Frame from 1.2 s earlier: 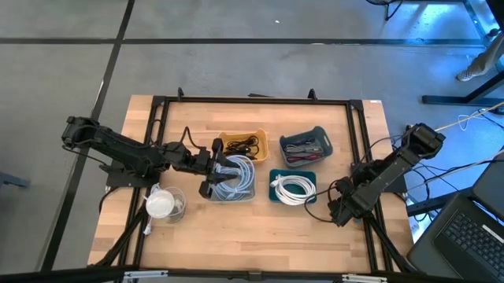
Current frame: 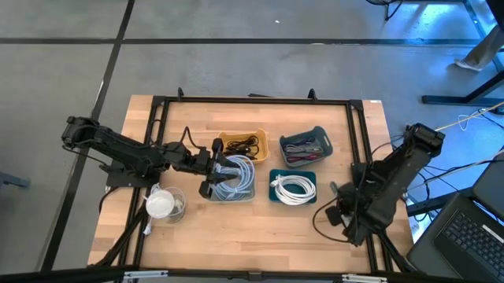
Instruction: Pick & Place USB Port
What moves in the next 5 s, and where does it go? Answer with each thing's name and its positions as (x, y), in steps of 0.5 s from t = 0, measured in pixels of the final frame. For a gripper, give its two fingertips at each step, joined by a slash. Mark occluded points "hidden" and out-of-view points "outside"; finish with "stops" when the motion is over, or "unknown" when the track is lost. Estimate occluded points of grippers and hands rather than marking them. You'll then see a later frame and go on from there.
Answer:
robot's right gripper: (342, 203)/(343, 202) (322, 168)/(323, 168) (304, 134)/(305, 133) (304, 137)/(304, 136) (299, 147)/(299, 147) (297, 151)/(297, 145) (296, 151)/(297, 141) (300, 150)/(303, 138) (287, 151)/(290, 140) (285, 160)/(286, 158) (295, 154)/(295, 154)

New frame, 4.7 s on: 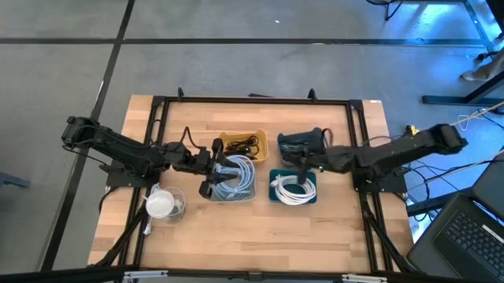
robot's left gripper: (240, 168)/(239, 176) (240, 168)/(239, 176) (240, 168)/(239, 176) (240, 168)/(239, 176) (240, 168)/(239, 176) (216, 166)/(214, 174) (202, 161)/(201, 169) stops
robot's right gripper: (280, 155)/(281, 155) (305, 153)/(305, 153) (317, 155)/(317, 155) (316, 153)/(316, 152) (318, 143)/(318, 142) stops

